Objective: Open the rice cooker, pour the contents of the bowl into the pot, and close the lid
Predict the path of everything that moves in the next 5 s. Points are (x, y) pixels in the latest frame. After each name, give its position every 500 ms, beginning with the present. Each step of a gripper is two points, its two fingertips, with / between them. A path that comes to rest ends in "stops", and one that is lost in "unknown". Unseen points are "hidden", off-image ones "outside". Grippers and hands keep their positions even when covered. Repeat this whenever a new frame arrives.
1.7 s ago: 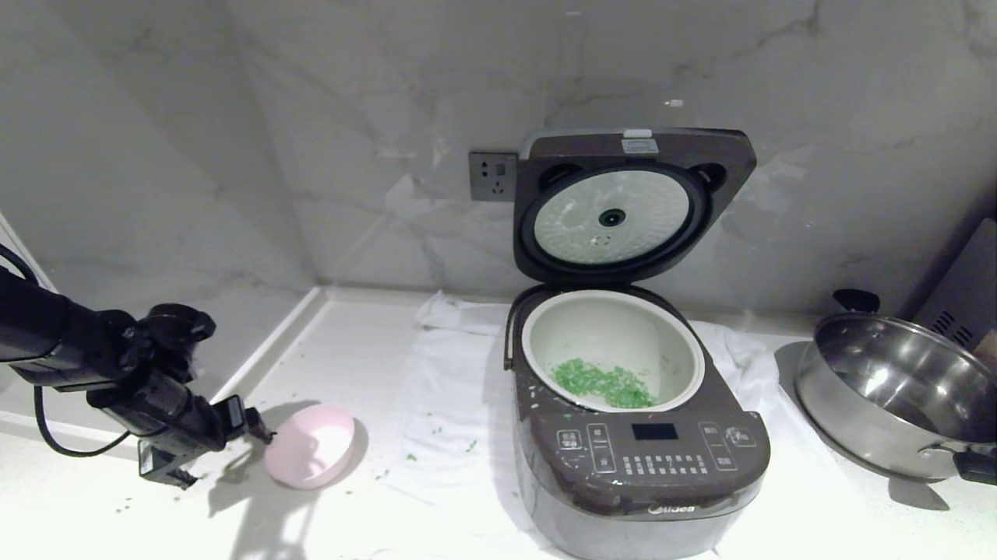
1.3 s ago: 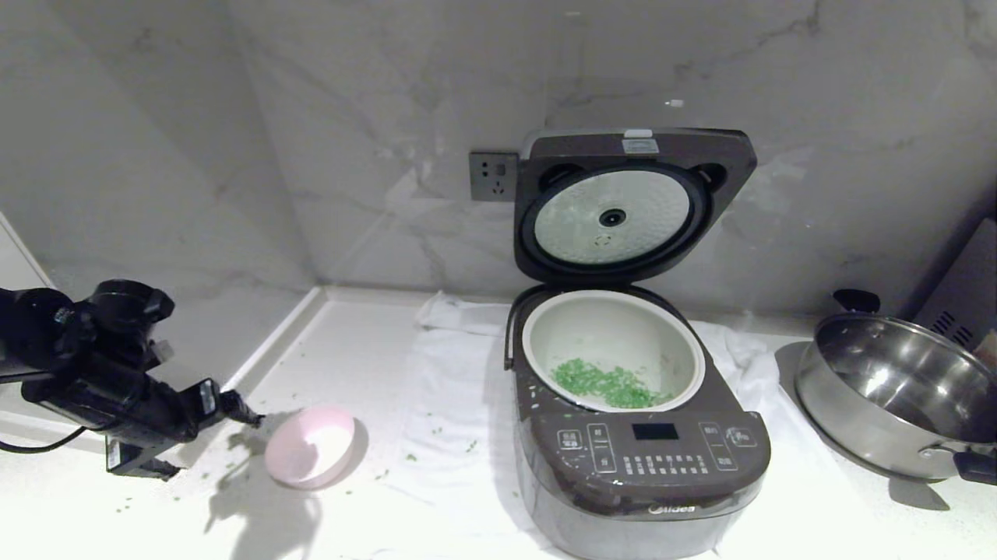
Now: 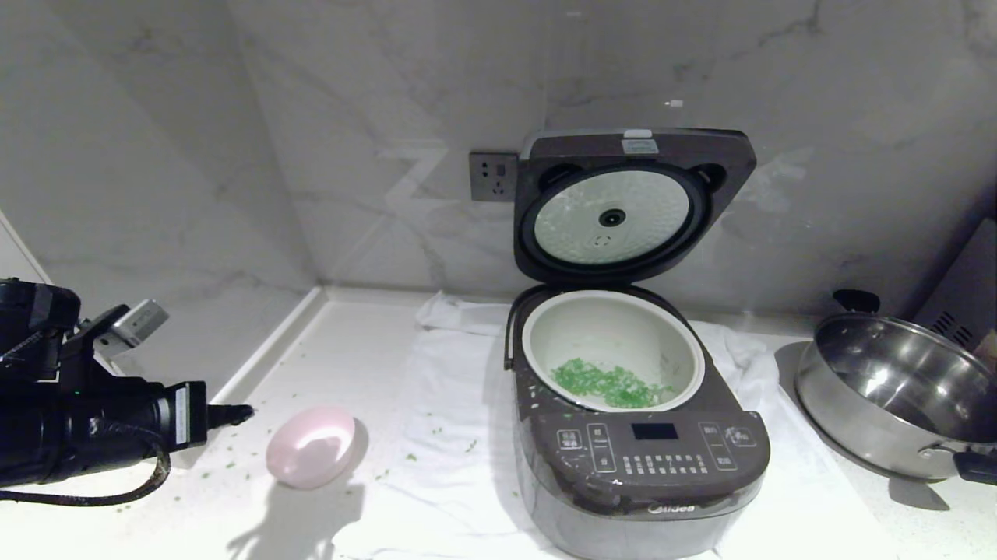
robot's left gripper: (246, 417)/(249, 416) (233, 368)/(235, 368) (130, 381)/(132, 383) outside outside outside outside stops
robot's right gripper: outside outside outside outside outside outside outside outside outside outside (947, 32)/(948, 32)

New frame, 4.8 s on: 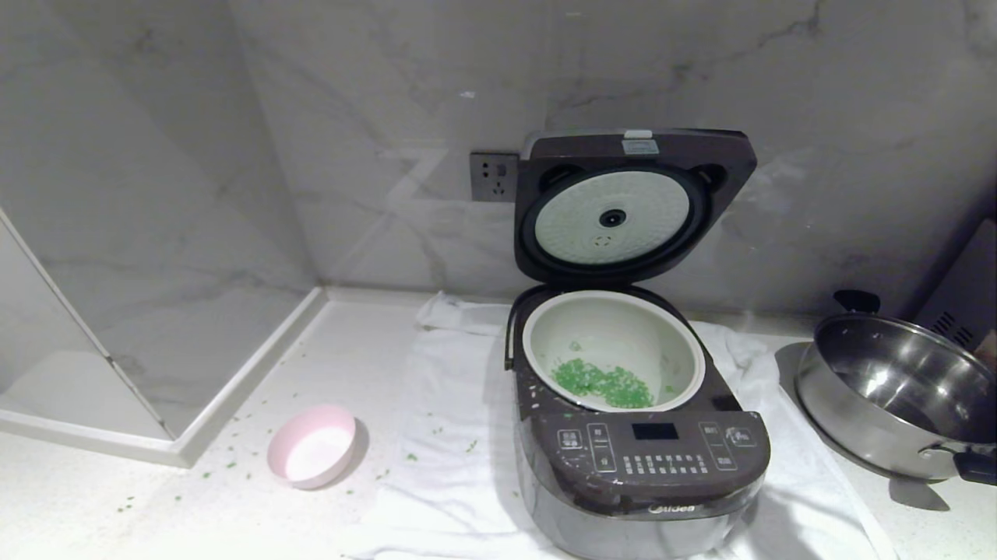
dark brown rice cooker lid: (626, 205) (626, 205) (626, 205) (626, 207) (625, 224) (639, 266) (633, 227) (629, 213) (629, 213) (628, 217) (628, 242)
robot's right gripper: outside (829, 46)/(830, 46) (739, 79)/(740, 79) (716, 114)/(718, 114) (709, 157)/(711, 157) (742, 226)/(743, 226) (779, 293)/(780, 293) (807, 198)/(808, 198) (771, 102)/(772, 103) (725, 130)/(726, 130) (706, 196)/(707, 197)

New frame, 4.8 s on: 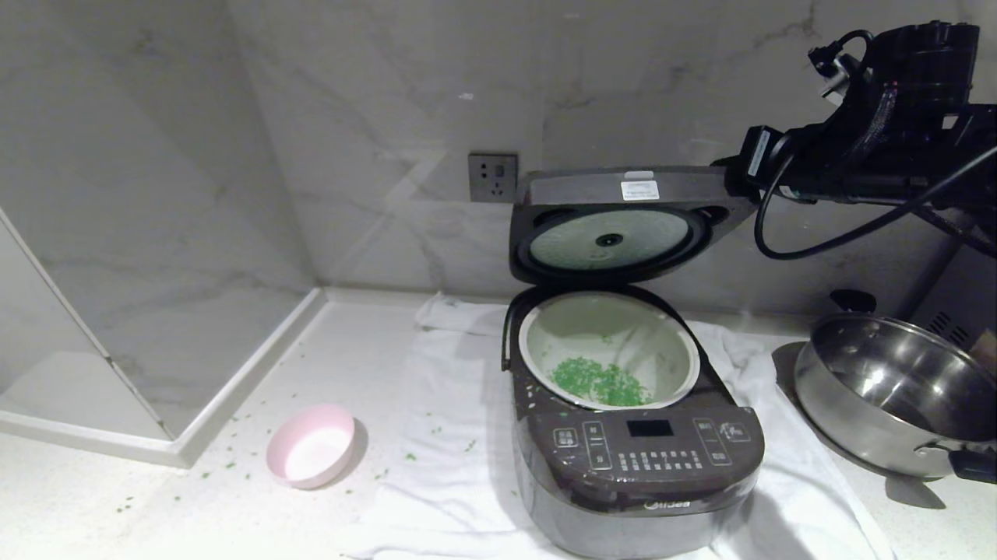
dark brown rice cooker lid: (625, 224) (633, 269) (631, 313) (629, 338) (629, 342) stops
robot's left gripper: outside outside outside outside outside (330, 219)/(332, 219) (503, 314)/(505, 314) (516, 374)/(519, 375) (532, 392)/(534, 392) (540, 408)/(543, 409) (544, 420)/(547, 421)
robot's right gripper: (704, 172)/(705, 172) (717, 233)/(719, 233) (725, 302)/(726, 302) (722, 344)/(723, 345) (712, 357)/(713, 358) (710, 356)/(711, 357) (710, 353)/(711, 353) (708, 355)/(709, 355) (706, 358)/(707, 359) (705, 366)/(707, 366) (705, 368)/(706, 369)

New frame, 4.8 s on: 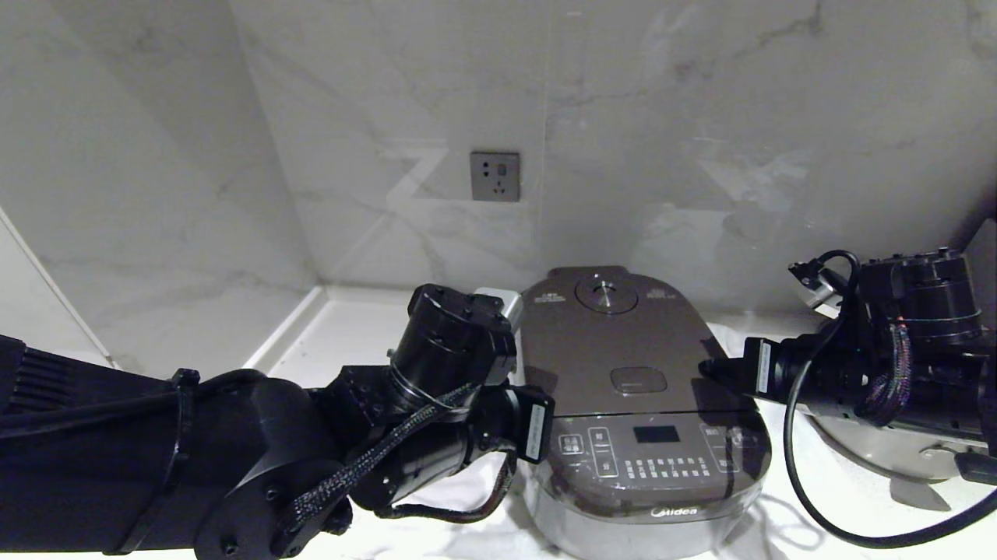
robot's left gripper: (542, 412)/(545, 413) (547, 426)/(550, 427) (534, 357)/(537, 358) (494, 308)/(497, 308) (331, 339)/(334, 339) (18, 402)/(21, 402) outside outside outside outside outside
robot's right gripper: (705, 367)/(706, 367) (704, 365)/(705, 365) (712, 332)/(713, 333) (716, 327)/(717, 328) (758, 354)/(759, 354) (751, 354)/(752, 354) (733, 356)/(734, 356) (737, 345)/(738, 345) (731, 350)/(732, 350) (710, 357)/(712, 357) (693, 378)/(694, 378)

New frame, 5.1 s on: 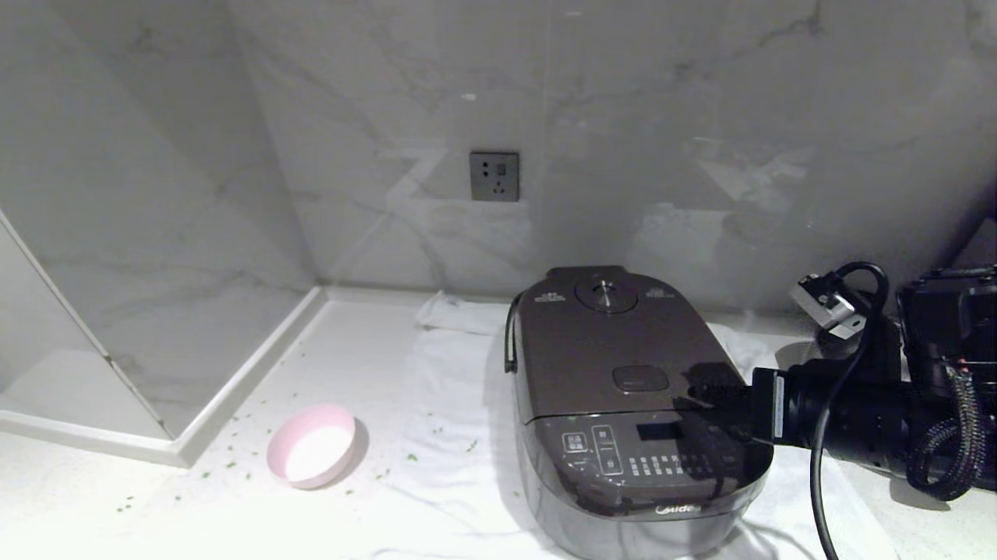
robot's right gripper: (694, 387)/(695, 387) (721, 415)/(722, 415) (739, 423)/(740, 424) (748, 430)/(749, 430) (748, 432)/(749, 432) (741, 436)/(742, 436) (733, 437)/(734, 437) (772, 395)/(773, 395) (975, 313)/(977, 313) outside outside

